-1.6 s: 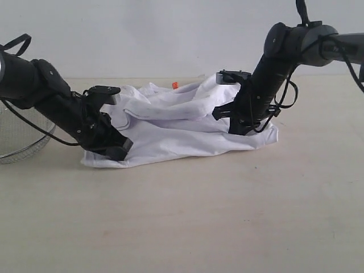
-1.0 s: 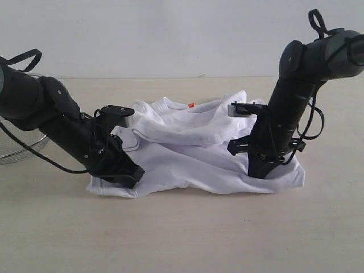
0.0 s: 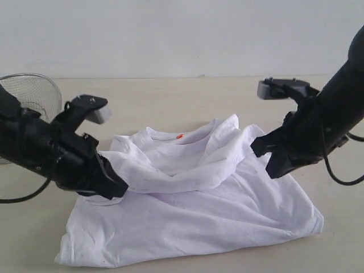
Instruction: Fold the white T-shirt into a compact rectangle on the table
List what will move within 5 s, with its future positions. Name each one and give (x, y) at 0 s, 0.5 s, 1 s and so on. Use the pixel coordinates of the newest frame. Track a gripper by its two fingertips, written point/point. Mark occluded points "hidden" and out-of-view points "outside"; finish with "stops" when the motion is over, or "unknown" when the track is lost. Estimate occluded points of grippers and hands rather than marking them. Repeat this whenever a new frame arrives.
robot's left gripper: (124, 192)/(126, 194) (122, 203)/(124, 205) (133, 200)/(134, 201) (145, 134)/(146, 135) (120, 120)/(121, 122) (146, 193)/(147, 195) (141, 201)/(142, 202) stops
robot's right gripper: (270, 174)/(270, 174) (247, 142)/(247, 141) (242, 152)/(243, 151) (241, 160)/(241, 160) (230, 182)/(230, 182) (239, 184)/(239, 184) (228, 176)/(228, 176) (196, 127)/(197, 127) (206, 97)/(207, 96) (233, 156)/(234, 156) (214, 91)/(214, 91)

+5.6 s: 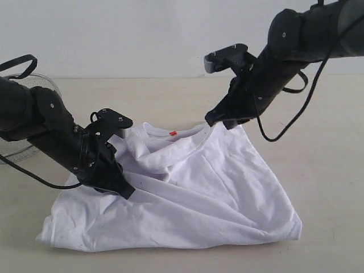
white T-shirt: (173, 192) (172, 191) (173, 188) (178, 185) (181, 184) (181, 184) (181, 184) (178, 180) stops
robot's left gripper: (123, 189)/(125, 190) (122, 189)/(123, 190) (113, 189)/(114, 189) (98, 185)/(99, 186) (97, 153)/(99, 154) (138, 162)/(139, 163) (144, 172)/(145, 173) (142, 177)/(143, 178) (140, 177)/(142, 178) (135, 175)/(136, 176) (123, 156)/(125, 157)
robot's right gripper: (225, 126)/(226, 125) (224, 171)/(225, 171) (242, 174)/(242, 174) (250, 171)/(250, 171) (242, 149)/(243, 149) (202, 150)/(202, 150) (186, 161)/(186, 161) (163, 113)/(163, 112) (189, 112)/(189, 112) (204, 117)/(205, 116) (225, 169)/(225, 169)

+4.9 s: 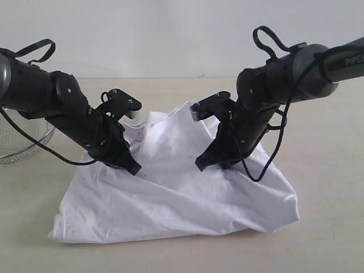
white T-shirt: (177, 179) (175, 176) (186, 177) (196, 177) (198, 189) (197, 198) stops
robot's left gripper: (129, 164)/(130, 165) (101, 115)/(102, 116) (109, 106)/(110, 107) (135, 184)/(136, 185) (114, 212)/(116, 213) (124, 161)/(126, 162) (143, 134)/(145, 135) (139, 148)/(140, 149) (131, 129)/(133, 130) (134, 147)/(135, 148) (117, 171)/(119, 171)
robot's right gripper: (224, 167)/(224, 167) (226, 173)/(227, 173) (247, 168)/(248, 168) (263, 177)/(263, 177) (277, 201)/(277, 201) (272, 151)/(272, 151) (250, 135)/(250, 135) (245, 139)/(246, 139) (288, 131)/(289, 131) (313, 150)/(314, 149) (309, 144)/(309, 144)

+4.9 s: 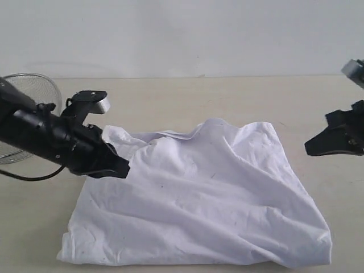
white T-shirt: (195, 198) (195, 198) (195, 198) (194, 198) (184, 197) (190, 193) (228, 185) (227, 176) (198, 172) (181, 176) (174, 180)
robot's left gripper: (127, 172)/(129, 173) (120, 181)/(122, 181) (124, 178)/(126, 178) (128, 187)/(130, 188) (132, 199)/(133, 199) (137, 196)/(139, 197) (153, 195)/(154, 196) (159, 209)/(160, 210) (160, 209)/(161, 209) (162, 212)/(164, 212) (149, 201)/(151, 202)
robot's right gripper: (306, 148)/(306, 148) (292, 158)/(292, 158) (297, 173)/(322, 188) (287, 188)/(316, 207) (218, 202)/(247, 217) (240, 208)/(244, 209) (299, 191)/(302, 192) (271, 167)/(274, 167) (183, 125)/(187, 124) (172, 185)/(175, 184) (151, 186)/(156, 183)

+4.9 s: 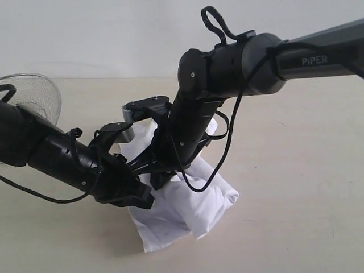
white T-shirt: (175, 180) (170, 181) (168, 180) (168, 180) (168, 180) (168, 181) (169, 181) (169, 181) (169, 181) (154, 187) (153, 188)
robot's left gripper: (154, 202)/(156, 203) (139, 204)/(141, 204) (124, 186)/(126, 187) (63, 202)/(65, 203) (71, 172)/(73, 173) (71, 172)/(73, 172) (71, 171)/(73, 172) (70, 170)/(72, 171) (70, 170)/(72, 171) (70, 170)/(72, 171) (91, 149)/(93, 149)
robot's right gripper: (159, 188)/(162, 186) (124, 186)/(156, 175) (125, 178)/(165, 161) (139, 140)/(180, 120) (233, 154)/(233, 154) (190, 184)/(191, 184) (144, 193)/(144, 192) (119, 197)/(119, 196) (177, 192)/(177, 191) (114, 233)/(114, 232) (184, 154)/(185, 153)

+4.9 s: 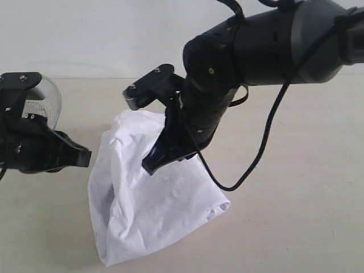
robot's left gripper: (84, 155)/(86, 155) (130, 132)/(131, 132) (152, 135)/(154, 135) (131, 149)/(132, 149) (117, 152)/(119, 152) (124, 124)/(126, 124) (139, 171)/(141, 172) (143, 174)/(145, 174) (141, 191)/(143, 191) (111, 219)/(113, 220) (95, 169)/(97, 170)
robot's right gripper: (175, 156)/(176, 155) (193, 162)/(193, 162) (197, 188)/(198, 187) (200, 196)/(201, 196) (215, 212)/(216, 211) (205, 173)/(206, 173) (197, 130)/(197, 130) (167, 146)/(168, 146) (167, 146)/(168, 146) (168, 147)/(168, 147) (173, 147)/(173, 147)

